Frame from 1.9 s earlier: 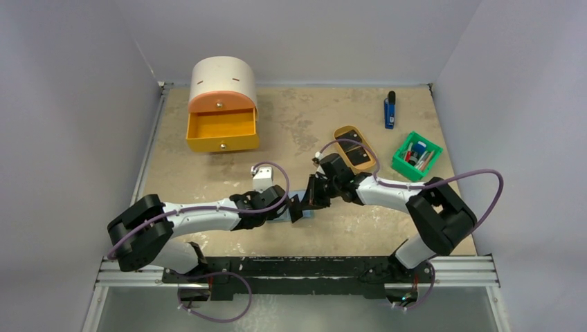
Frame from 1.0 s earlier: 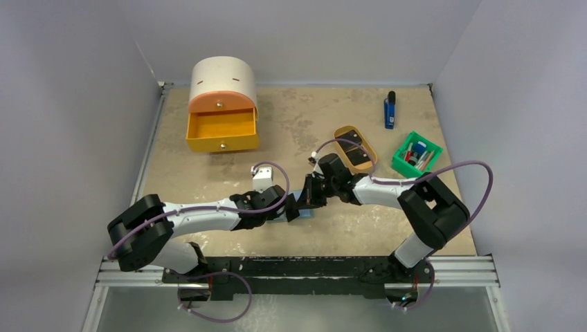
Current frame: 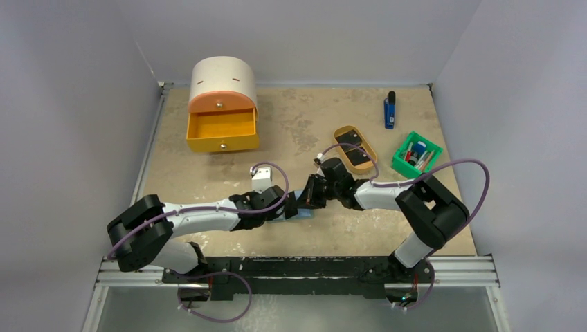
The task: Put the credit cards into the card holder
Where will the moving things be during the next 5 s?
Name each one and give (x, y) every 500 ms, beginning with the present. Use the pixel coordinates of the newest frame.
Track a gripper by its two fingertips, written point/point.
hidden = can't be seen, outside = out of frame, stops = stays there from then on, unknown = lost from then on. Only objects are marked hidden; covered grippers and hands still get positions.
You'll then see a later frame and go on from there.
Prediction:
black credit card: (290, 205) (289, 204) (287, 203) (286, 204) (285, 205) (282, 206) (282, 206) (280, 207) stops
robot's right gripper: (294, 205)/(294, 205) (293, 204)/(293, 204) (290, 203)/(290, 203) (290, 205)/(290, 205) (288, 206)/(288, 206) (285, 206)/(285, 206) (285, 208)/(285, 208) (283, 208)/(283, 208) (280, 210)/(282, 211) stops

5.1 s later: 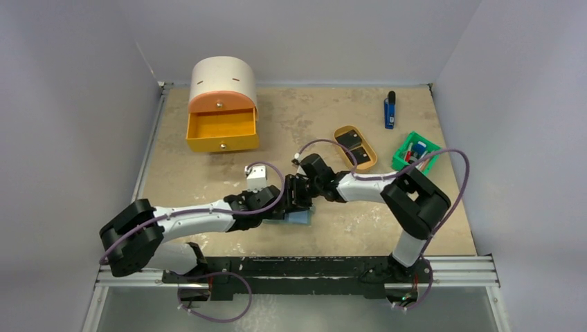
black credit card: (359, 155) (359, 155) hidden (359, 155) (359, 155) (359, 155) (359, 155) (359, 155) (353, 148) (337, 140) (318, 145)
robot's left gripper: (264, 205)/(265, 205) (262, 199)/(266, 199) (265, 194)/(275, 193) (262, 197)/(272, 195) (261, 197)/(271, 196) (261, 197)/(270, 196) (259, 198)/(268, 196) (258, 199)/(267, 198) (258, 199)/(267, 198) (257, 199)/(265, 198) (261, 194)/(270, 193)
robot's right gripper: (277, 209)/(285, 211) (297, 198)/(307, 199) (348, 149)/(358, 162) (351, 139)/(358, 152) (347, 138)/(353, 151) (347, 141)/(351, 148) (348, 144)/(350, 148) (350, 146)/(351, 147) (351, 140)/(351, 140) (354, 122)/(354, 122) (315, 164)/(315, 164)

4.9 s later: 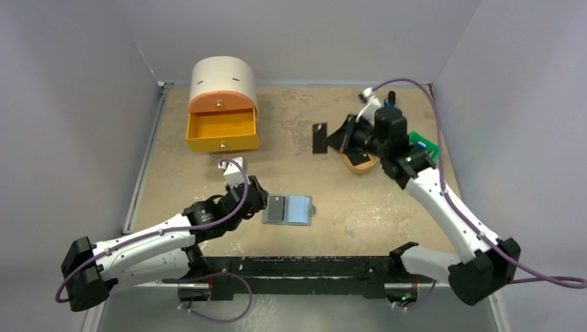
black credit card: (319, 138) (315, 175) (311, 213) (311, 215) (310, 216) (305, 215) (299, 212) (299, 212) (299, 212) (302, 215) (306, 218)
robot's left gripper: (258, 194)/(266, 193) (268, 199)/(277, 198) (269, 201)/(278, 200) (274, 204)/(282, 203) (276, 205)/(285, 204) (277, 207)/(286, 206) (281, 202)/(292, 202) (285, 203)/(287, 203) (285, 203)/(285, 203) (287, 205)/(290, 205) (288, 205)/(294, 205)
robot's right gripper: (324, 141)/(324, 141) (319, 214)/(319, 214) (315, 213)/(315, 213) (317, 215)/(317, 215) (315, 216)/(315, 216) (311, 216)/(311, 216) (302, 211)/(302, 211) (300, 212)/(300, 212) (303, 211)/(303, 211) (309, 216)/(309, 216) (310, 218)/(310, 218)

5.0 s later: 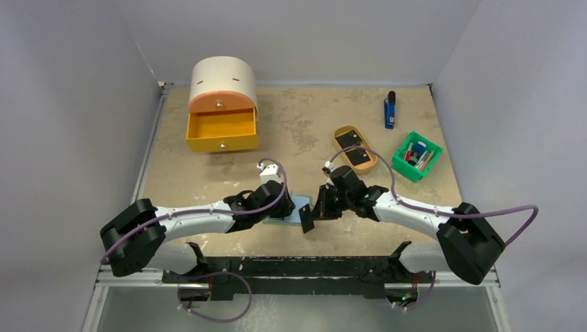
robot's left gripper: (288, 205)/(294, 205) (293, 204)/(299, 204) (290, 204)/(298, 204) (291, 202)/(299, 202) (290, 205)/(300, 205) (293, 202)/(303, 202) (294, 204)/(300, 204) (293, 206)/(294, 206) (287, 205)/(288, 205) (277, 201)/(278, 201) (271, 205)/(272, 205)

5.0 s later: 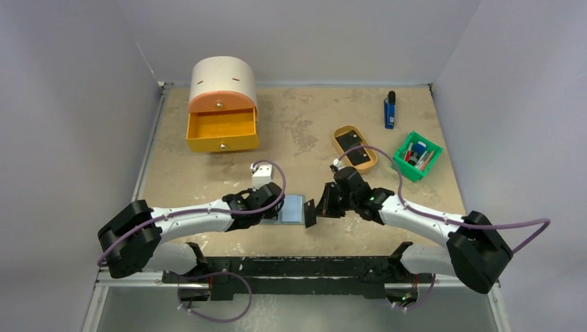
black credit card: (309, 214) (304, 213) (303, 214) (304, 215) (304, 216) (304, 214) (304, 213) (303, 214) (300, 214) (295, 214) (289, 212)
robot's right gripper: (313, 213)/(313, 213) (308, 213)/(308, 213) (306, 213)/(306, 213) (308, 215)/(308, 215) (308, 215)/(308, 215) (309, 214)/(309, 214) (308, 213)/(308, 213) (308, 213)/(308, 213) (304, 215)/(304, 215) (298, 214)/(298, 214) (294, 212)/(294, 212)

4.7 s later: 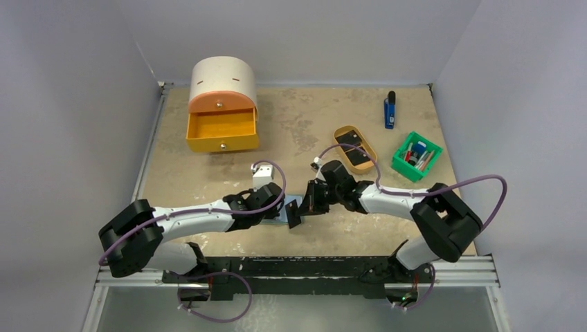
black credit card: (293, 214) (287, 212) (280, 210) (269, 207) (278, 206) (285, 206) (285, 211) (283, 210) stops
robot's left gripper: (273, 206)/(274, 206) (266, 202)/(267, 202) (266, 201)/(267, 201) (261, 198)/(263, 198) (253, 193)/(254, 193) (252, 200)/(253, 200) (253, 205)/(254, 205) (253, 208)/(254, 208) stops
robot's right gripper: (296, 213)/(296, 213) (292, 211)/(292, 211) (284, 209)/(284, 209) (270, 204)/(270, 204) (267, 193)/(267, 193) (292, 210)/(292, 210) (290, 211)/(290, 211) (287, 209)/(287, 209) stops

